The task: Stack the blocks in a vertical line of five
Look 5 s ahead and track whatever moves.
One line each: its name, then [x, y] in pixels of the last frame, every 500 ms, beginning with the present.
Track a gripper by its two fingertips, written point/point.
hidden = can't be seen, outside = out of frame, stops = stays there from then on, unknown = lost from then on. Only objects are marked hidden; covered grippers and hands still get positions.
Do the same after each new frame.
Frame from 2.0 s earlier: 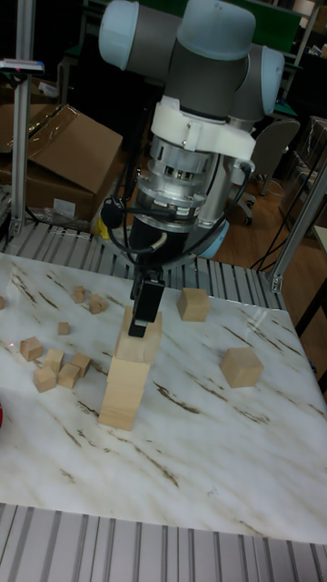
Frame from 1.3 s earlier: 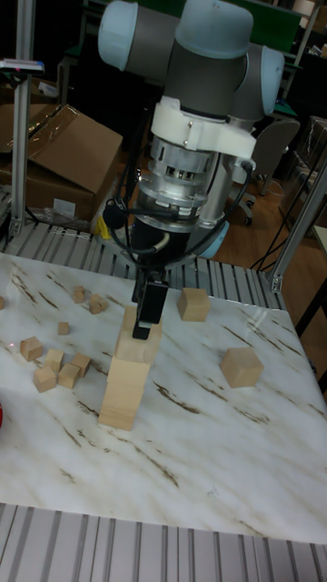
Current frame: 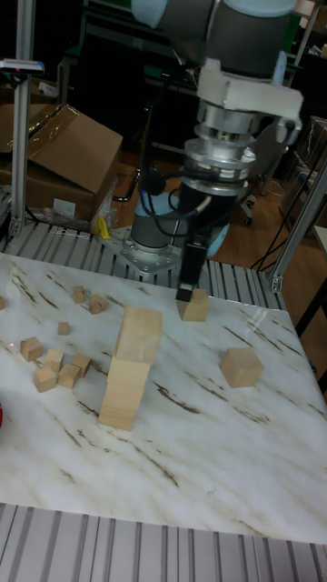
black two-finger gripper: [183, 299]/[184, 274] [227, 312]/[228, 286] [242, 337]/[255, 314] [258, 361]/[282, 343] [257, 364]/[282, 347] [251, 362]/[275, 345] [246, 361]/[268, 342] [246, 359]/[272, 343] [247, 357]/[275, 344] [248, 355]/[278, 345] [238, 362]/[270, 353]

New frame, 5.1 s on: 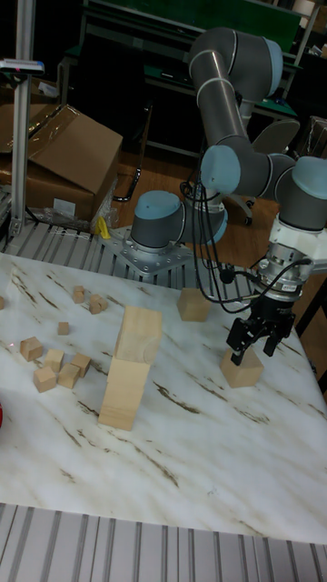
large wooden cube: [242, 367] [242, 367] [242, 367] [242, 367] [242, 367] [242, 366] [242, 362] [242, 359] [249, 343] [259, 322] [262, 316]
black two-finger gripper: [236, 363]/[268, 354] [234, 367]/[267, 358] [233, 370]/[266, 361] [231, 370]/[264, 361] [230, 370]/[261, 361] [230, 369]/[260, 360] [231, 366]/[260, 357] [233, 364]/[259, 354] [241, 348]/[267, 337] [251, 327]/[278, 316] [254, 321]/[281, 310]

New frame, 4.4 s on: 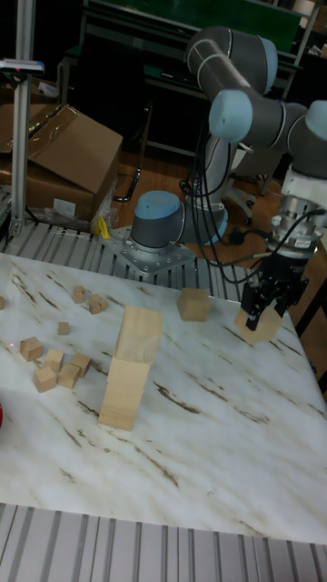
large wooden cube: [259, 323] [262, 317] [265, 312] [268, 307] [270, 308] [260, 306] [232, 302] [209, 298] [204, 299] [201, 300] [201, 301]
black two-finger gripper: [251, 328]/[277, 317] [254, 322]/[280, 311] [257, 316]/[284, 305] [260, 310]/[287, 300] [261, 311]/[289, 301] [251, 310]/[279, 300] [226, 306]/[250, 295] [204, 303]/[227, 291] [197, 304]/[223, 292] [193, 305]/[222, 293] [192, 306]/[222, 294]

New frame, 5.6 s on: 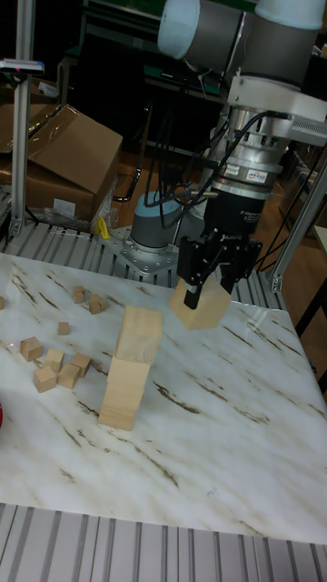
large wooden cube: [200, 302] [196, 286] [190, 277] [179, 280] [168, 282] [161, 284] [158, 288] [155, 291] [151, 294] [147, 297] [147, 299]
black two-finger gripper: [191, 307]/[222, 295] [192, 291]/[216, 278] [190, 283]/[206, 269] [183, 287]/[194, 272] [176, 291]/[181, 274] [171, 295]/[172, 277] [167, 299]/[168, 280] [163, 302]/[165, 283] [158, 305]/[161, 286] [155, 307]/[158, 289] [155, 309]/[158, 291]

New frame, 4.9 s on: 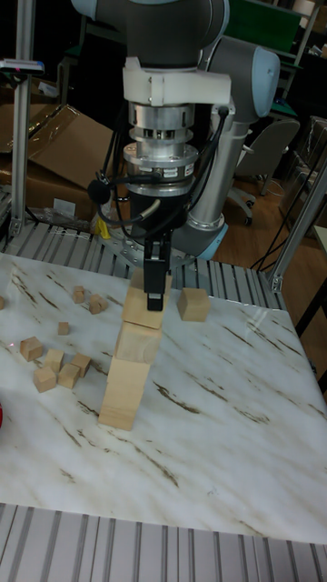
black two-finger gripper: [155, 309]/[158, 290] [155, 310]/[158, 291] [155, 311]/[158, 292] [155, 311]/[158, 292] [155, 311]/[158, 291] [154, 309]/[157, 288] [154, 307]/[157, 283] [154, 305]/[157, 278] [163, 292]/[165, 265] [172, 278]/[174, 253] [174, 276]/[176, 251]

